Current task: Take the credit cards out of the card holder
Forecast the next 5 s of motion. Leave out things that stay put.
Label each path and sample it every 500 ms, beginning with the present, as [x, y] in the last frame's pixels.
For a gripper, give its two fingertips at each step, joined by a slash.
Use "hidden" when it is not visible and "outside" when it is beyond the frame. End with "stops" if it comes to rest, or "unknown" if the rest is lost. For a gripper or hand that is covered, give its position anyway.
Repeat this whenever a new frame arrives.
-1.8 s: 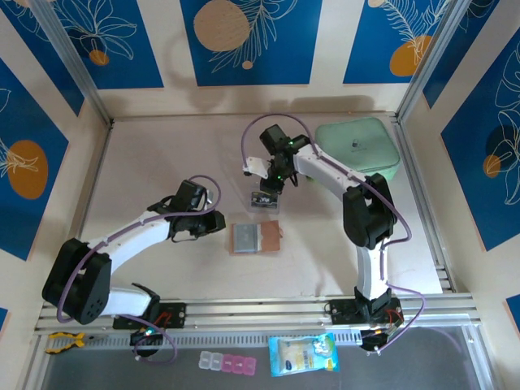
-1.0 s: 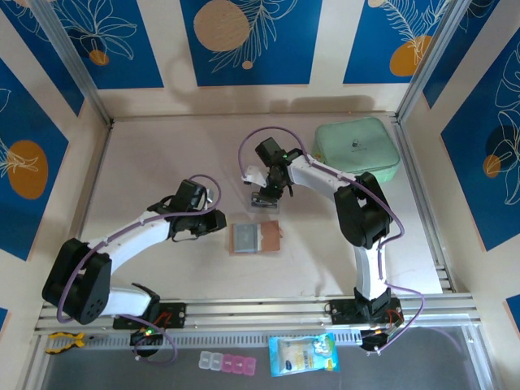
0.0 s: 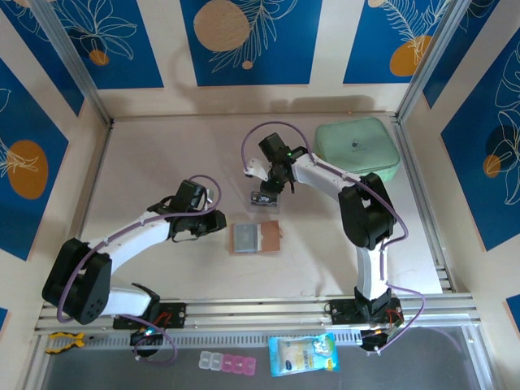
robot's left gripper: [218, 222]/[223, 221] [219, 223]/[224, 221] [228, 224]/[231, 223] [228, 237]/[230, 236] [232, 238]/[233, 238] [232, 238]/[233, 238] [231, 238]/[232, 238] [227, 234]/[230, 233] [240, 232]/[246, 230] [250, 226]/[257, 224] [264, 228]/[271, 225]
robot's right gripper: [274, 182]/[278, 172] [275, 182]/[280, 173] [266, 184]/[274, 178] [258, 219]/[264, 218] [247, 221]/[257, 222] [245, 229]/[254, 231] [251, 229]/[259, 230] [257, 229]/[263, 230] [260, 232]/[264, 232] [266, 225]/[270, 226] [280, 217]/[285, 218]

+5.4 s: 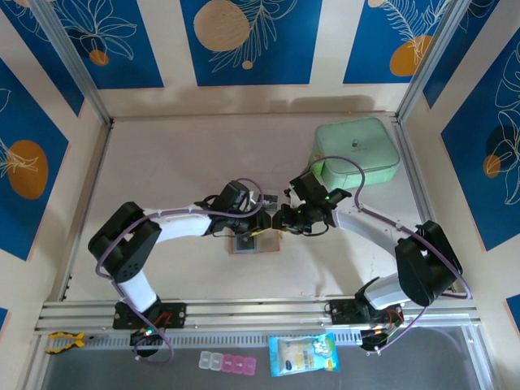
robot's left gripper: [265, 227]/[272, 223] [245, 230]/[250, 228] [237, 235]/[239, 234] [237, 236]/[239, 235] [235, 236]/[237, 235] [234, 238]/[236, 237] [232, 238]/[234, 238] [241, 231]/[241, 230] [242, 235]/[242, 235] stops
robot's right gripper: [279, 219]/[285, 221] [266, 224]/[271, 225] [256, 227]/[261, 228] [252, 227]/[258, 228] [253, 228]/[259, 229] [256, 229]/[262, 229] [260, 229]/[266, 230] [261, 225]/[267, 225] [261, 227]/[267, 228] [261, 230]/[266, 231] [261, 231]/[263, 232]

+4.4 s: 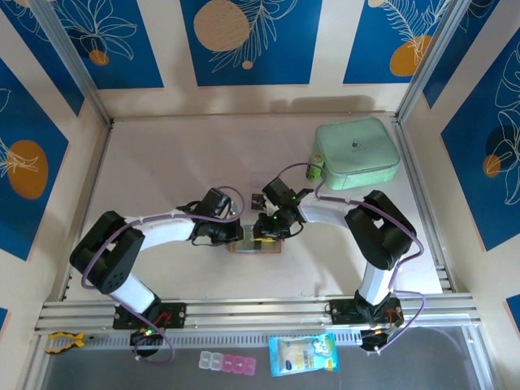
black VIP card: [252, 237] [251, 237] [251, 237] [251, 236] [259, 234] [267, 228] [272, 210] [272, 202] [269, 194] [264, 196] [263, 202]
robot's left gripper: [241, 235]/[242, 235] [241, 235]/[242, 235] [241, 235]/[241, 235] [241, 235]/[241, 235] [240, 236]/[241, 236] [238, 238]/[239, 237] [231, 232]/[236, 231] [229, 238]/[236, 236] stops
robot's right gripper: [261, 230]/[267, 231] [261, 231]/[264, 232] [260, 231]/[262, 231] [259, 228]/[260, 229] [269, 226]/[270, 226] [277, 220]/[278, 220] [282, 203]/[282, 203] [286, 191]/[286, 191] [280, 183]/[280, 183] [278, 185]/[278, 185] [279, 188]/[280, 185]

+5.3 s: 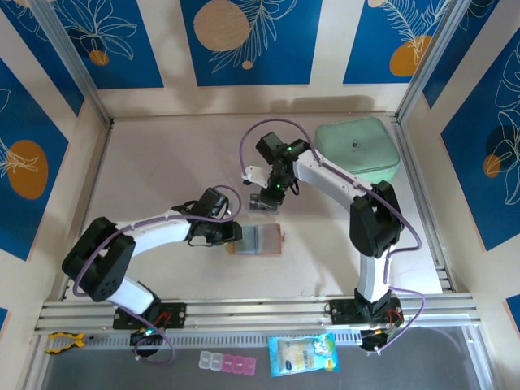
robot's left gripper: [234, 236]/[240, 234] [230, 239]/[237, 237] [228, 237]/[235, 235] [228, 242]/[228, 242] [228, 240]/[229, 239] [227, 239]/[228, 239] [226, 241]/[227, 241] [225, 243]/[225, 243] [227, 235]/[229, 234] [235, 235]/[242, 232] [240, 233]/[244, 230]
robot's right gripper: [274, 194]/[275, 191] [268, 200]/[272, 196] [257, 210]/[259, 210] [254, 215]/[255, 215] [251, 220]/[257, 220] [246, 225]/[250, 225] [249, 230]/[254, 230] [253, 232]/[258, 232] [255, 233]/[260, 233] [256, 233]/[260, 233] [258, 229]/[263, 230]

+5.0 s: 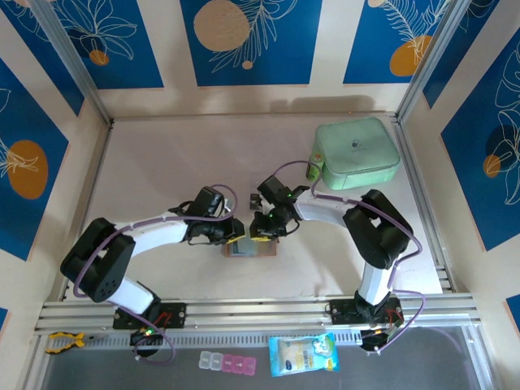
robot's left gripper: [239, 233]/[244, 231] [250, 225]/[257, 222] [263, 225]/[272, 222] [257, 225]/[265, 222] [234, 232]/[241, 229] [233, 235]/[235, 234] stops
robot's right gripper: [258, 229]/[263, 230] [268, 221]/[273, 222] [281, 222]/[286, 223] [279, 223]/[284, 224] [261, 225]/[266, 226] [256, 229]/[261, 230] [252, 229]/[256, 230] [251, 231]/[255, 231] [247, 230]/[250, 231] [252, 230]/[257, 231] [252, 227]/[257, 228]

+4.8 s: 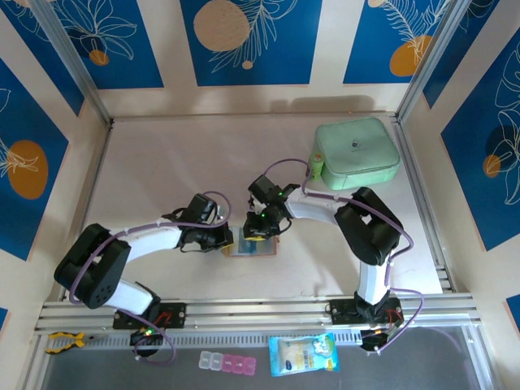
blue credit card: [247, 241] [247, 241] [247, 241] [247, 241] [247, 241] [247, 241] [246, 240] [247, 238] [258, 237] [264, 228] [267, 208]
robot's right gripper: [252, 229]/[257, 230] [257, 228]/[263, 229] [256, 231]/[262, 232] [256, 231]/[261, 232] [255, 231]/[261, 232] [255, 231]/[262, 232] [255, 232]/[258, 232] [257, 228]/[257, 228] [269, 226]/[269, 226] [274, 216]/[274, 216] [277, 201]/[277, 201]

